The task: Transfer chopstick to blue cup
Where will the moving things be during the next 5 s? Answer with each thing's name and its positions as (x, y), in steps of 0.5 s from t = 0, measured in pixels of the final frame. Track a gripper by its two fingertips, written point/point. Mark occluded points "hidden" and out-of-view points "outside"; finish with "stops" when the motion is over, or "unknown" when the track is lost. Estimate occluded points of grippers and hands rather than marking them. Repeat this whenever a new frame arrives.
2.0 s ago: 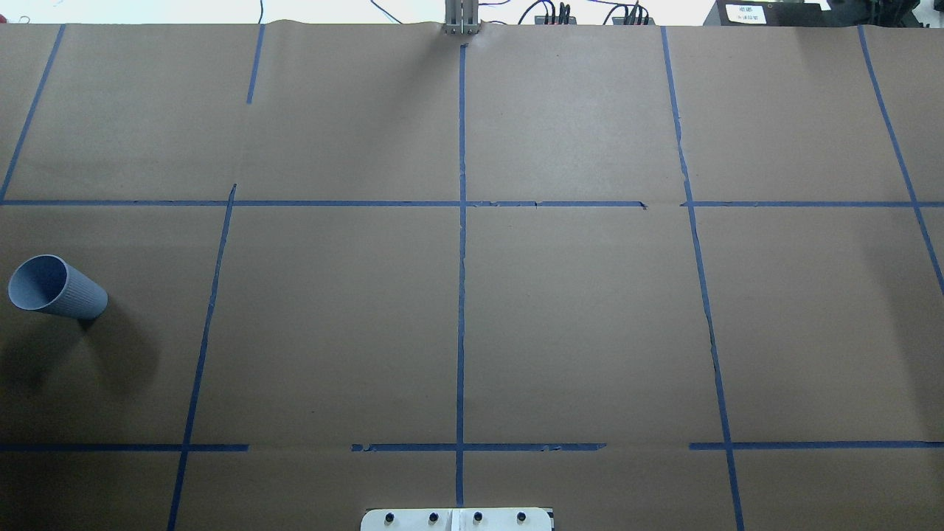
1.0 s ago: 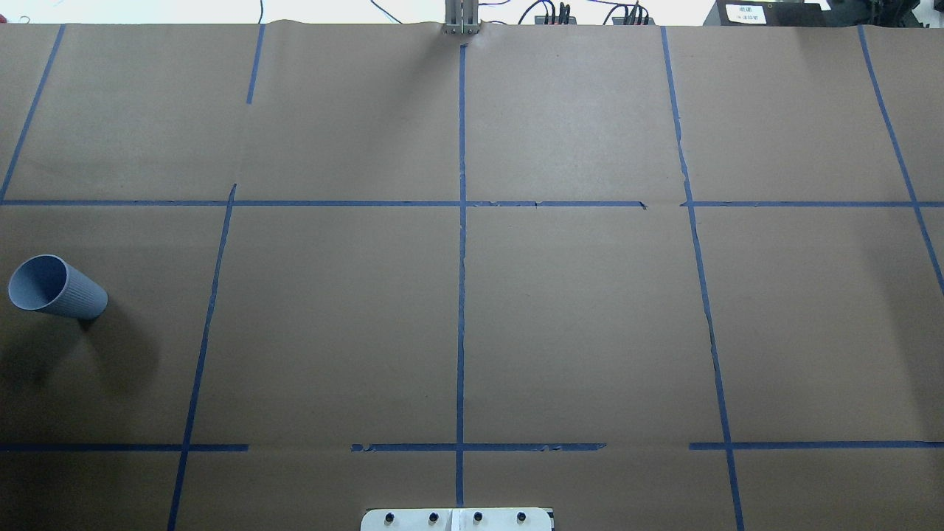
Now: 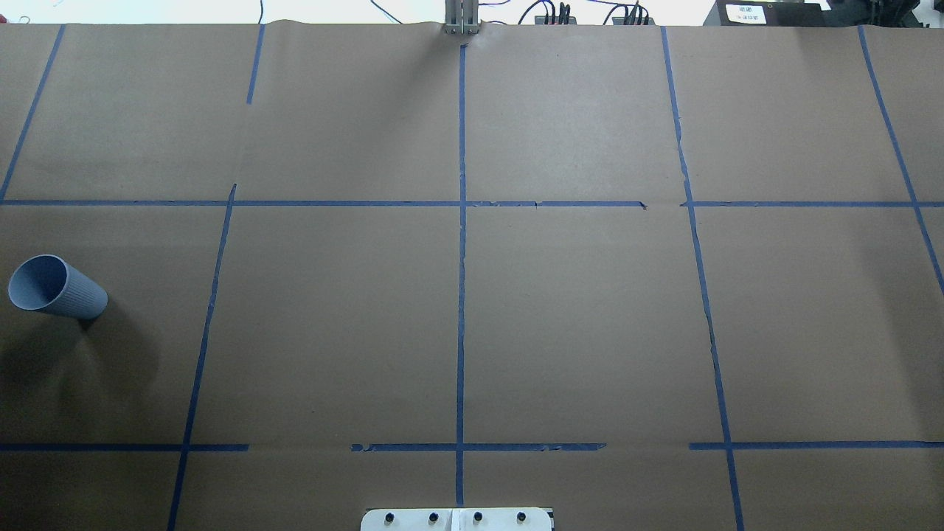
blue cup: (57, 288) (57, 288) (57, 288) (57, 288) (59, 286) (76, 268) (200, 216) (393, 235) (451, 248) (459, 257) (457, 259)
robot's left gripper: outside outside/(12, 251) outside/(41, 273) (1, 282)/(52, 282) (21, 286)/(49, 286) (51, 270)/(54, 270) (153, 210)/(157, 210) (366, 240)/(369, 240) (431, 254)/(434, 253) (431, 264)/(442, 262) (405, 255)/(462, 246)

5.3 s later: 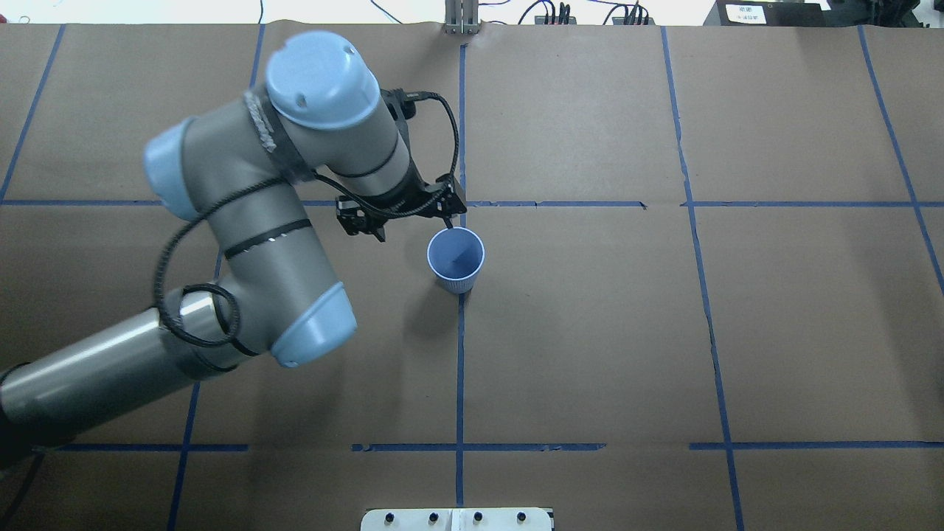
robot's left gripper: (386, 236)/(448, 224) (263, 198)/(333, 190) (105, 181)/(182, 187) outside/(68, 188) outside/(21, 208) stops

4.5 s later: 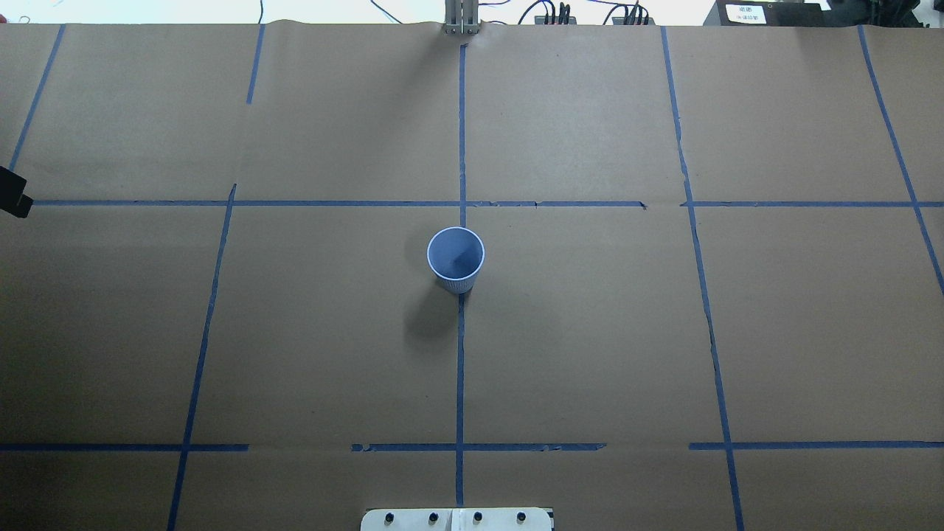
pink chopstick: hidden hidden hidden hidden (712, 80) (585, 109) hidden hidden hidden hidden (462, 222)
robot's left gripper: outside/(24, 209) outside/(25, 209) outside/(27, 210) outside/(4, 207) outside outside outside stops
robot's right gripper: outside outside outside outside (728, 19)/(734, 20) (590, 58)/(597, 58) (476, 111)/(483, 111) (443, 148)/(449, 148) (449, 186)/(455, 186) (430, 198)/(482, 196) (497, 188)/(571, 188)

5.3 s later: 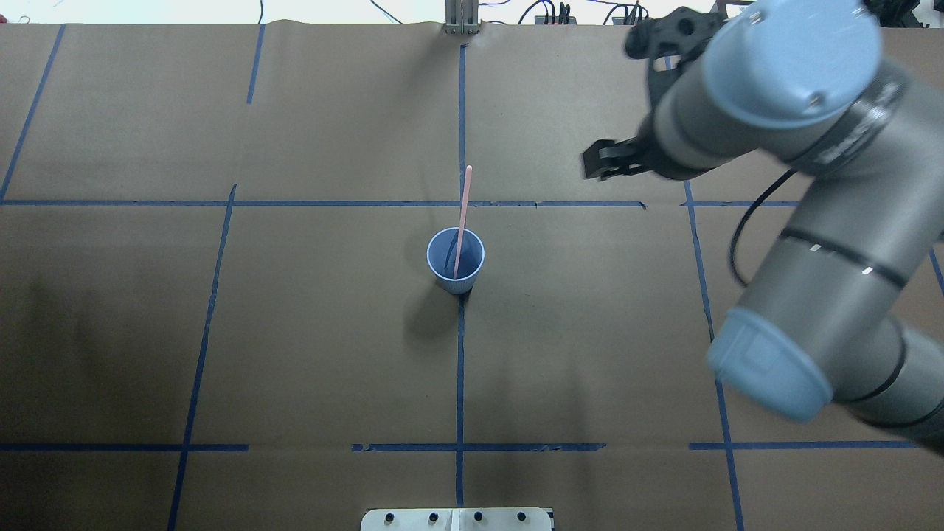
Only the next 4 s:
robot's right gripper: (598, 174)/(672, 166) (776, 135)/(847, 119) (913, 127)/outside outside outside outside outside outside outside

